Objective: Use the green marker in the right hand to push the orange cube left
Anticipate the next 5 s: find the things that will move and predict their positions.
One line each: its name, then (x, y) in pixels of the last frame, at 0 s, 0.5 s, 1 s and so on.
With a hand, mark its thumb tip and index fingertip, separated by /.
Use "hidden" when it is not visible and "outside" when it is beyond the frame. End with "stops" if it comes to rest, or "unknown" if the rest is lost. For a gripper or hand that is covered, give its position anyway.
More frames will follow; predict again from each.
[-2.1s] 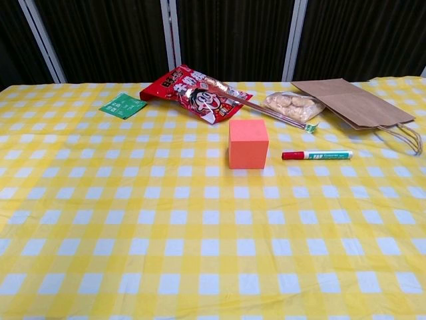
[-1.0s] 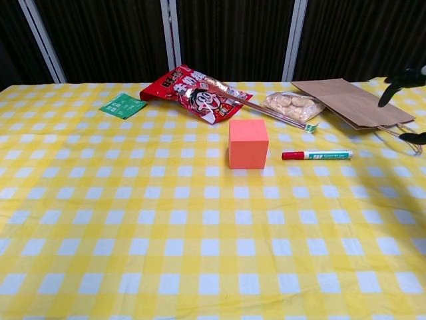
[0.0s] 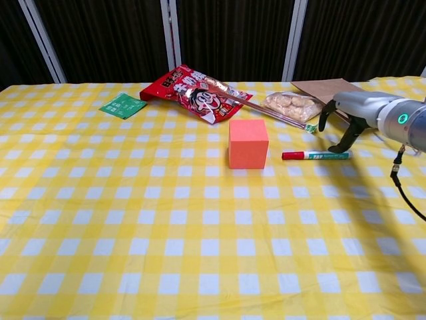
orange cube: (248, 144) (248, 144) (248, 144) (248, 144) (248, 144) (248, 144) (247, 143) (224, 144) (224, 146) (217, 147) (199, 150)
green marker with red cap: (317, 155) (317, 155) (316, 155) (314, 153) (331, 115) (335, 129) (307, 139) (280, 140) (284, 138) (283, 138) (257, 145)
five-fingered robot hand: (329, 149)/(321, 130) (322, 159)/(315, 143) (317, 161)/(315, 149) (313, 159)/(314, 149) (330, 123)/(332, 111) (333, 135)/(334, 123) (305, 146)/(305, 134) (280, 147)/(280, 135) (285, 145)/(285, 133) (283, 145)/(283, 133) (258, 152)/(257, 140)

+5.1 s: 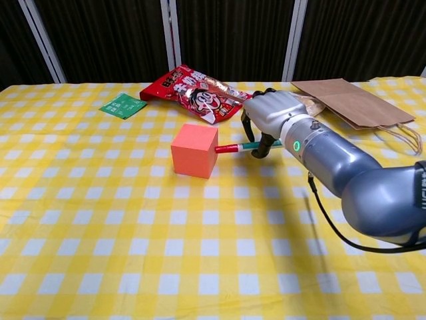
orange cube: (195, 151) (188, 153) (188, 153) (182, 153) (155, 156) (149, 157) stops
green marker with red cap: (252, 146) (257, 147) (263, 151) (245, 153) (212, 164) (230, 156) (291, 146) (332, 149) (346, 159) stops
five-fingered robot hand: (253, 153)/(252, 141) (259, 155)/(258, 142) (265, 158)/(265, 145) (247, 160)/(246, 147) (215, 172)/(214, 159) (231, 164)/(231, 151) (292, 153)/(292, 140) (338, 151)/(332, 135) (367, 153)/(351, 130) (393, 150)/(367, 111) outside

